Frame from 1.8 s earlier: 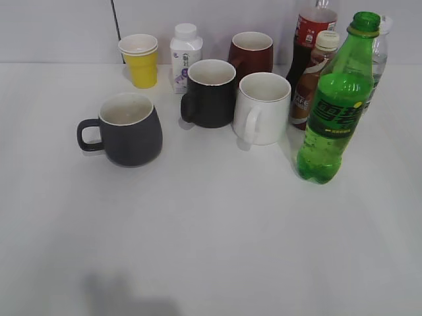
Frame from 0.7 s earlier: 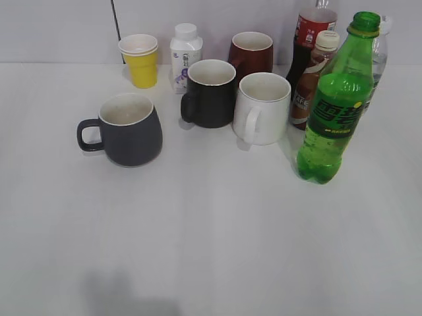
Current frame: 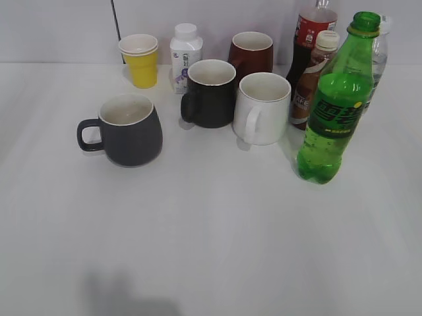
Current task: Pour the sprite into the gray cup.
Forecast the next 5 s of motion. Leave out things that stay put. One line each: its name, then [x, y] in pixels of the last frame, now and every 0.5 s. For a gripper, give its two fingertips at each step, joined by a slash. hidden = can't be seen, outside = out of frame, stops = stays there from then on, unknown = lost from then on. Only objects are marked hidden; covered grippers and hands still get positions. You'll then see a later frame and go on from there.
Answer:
gray mug: [125, 130] [125, 130] [125, 130] [125, 130] [123, 130] [121, 130] [110, 114] [99, 95] [101, 95] [105, 99] [136, 120]
green Sprite bottle: [337, 103] [337, 103] [337, 103] [337, 103] [337, 103] [337, 103] [337, 103] [337, 103] [337, 103] [338, 102] [326, 73]
robot's left gripper: outside outside [16, 117]/[32, 118] [58, 143]/[74, 147] [66, 132]/[84, 137] [86, 126]/[90, 127] [76, 93]/[79, 94] [63, 78]/[66, 79] [64, 74]/[67, 75] [71, 76]/[74, 77] [78, 75]/[81, 77]
robot's right gripper: outside outside outside outside outside outside outside outside [358, 144]/[404, 136] [306, 140]/[350, 134] [293, 116]/[317, 110]

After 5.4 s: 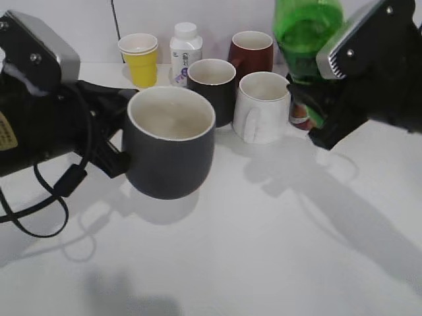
gray mug: [166, 140] [173, 141] [166, 138] [165, 137] [165, 139] [165, 140] [165, 137] [154, 122] [129, 100] [122, 124] [124, 140]
green Sprite bottle: [313, 43] [280, 38] [270, 39] [263, 48] [258, 38] [254, 28] [258, 33] [267, 30] [284, 24] [294, 42] [295, 49]
robot's left gripper: [137, 99]/[139, 101] [140, 92]/[143, 94] [136, 99]/[139, 101] [135, 98]/[138, 100] [135, 98]/[138, 101] [135, 102]/[137, 104] [135, 100]/[138, 103] [126, 88]/[129, 90] [96, 76]/[99, 77] [90, 113]/[93, 114] [91, 127]/[96, 128]
robot's right gripper: [295, 86]/[316, 61] [287, 70]/[297, 35] [285, 49]/[292, 13] [275, 47]/[279, 13] [270, 29]/outside [270, 12]/outside [268, 36]/[271, 3] [267, 71]/[282, 42] [252, 48]/[276, 35] [262, 82]/[286, 71] [262, 81]/[286, 71]

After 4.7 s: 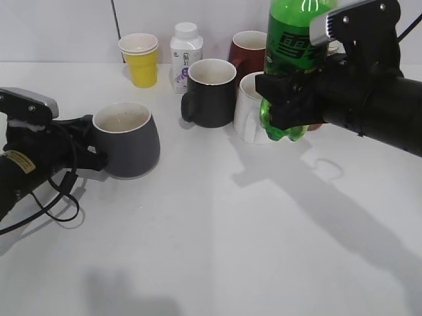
green Sprite bottle: [295, 49] [296, 49] [299, 52] [296, 66] [302, 85] [307, 99] [308, 104] stops
robot's left gripper: [94, 123]/[96, 124] [87, 132]/[97, 135] [76, 138]/[93, 144] [69, 147]/[90, 154] [55, 138]/[78, 147] [55, 132]/[78, 141] [43, 116]/[67, 126] outside/[14, 83] outside stops
robot's right gripper: [262, 82]/[286, 71] [262, 81]/[286, 71] [264, 84]/[288, 76] [258, 90]/[281, 83] [271, 122]/[293, 115] [270, 133]/[303, 123] [275, 104]/[317, 92] [318, 53]/[372, 33] outside outside outside

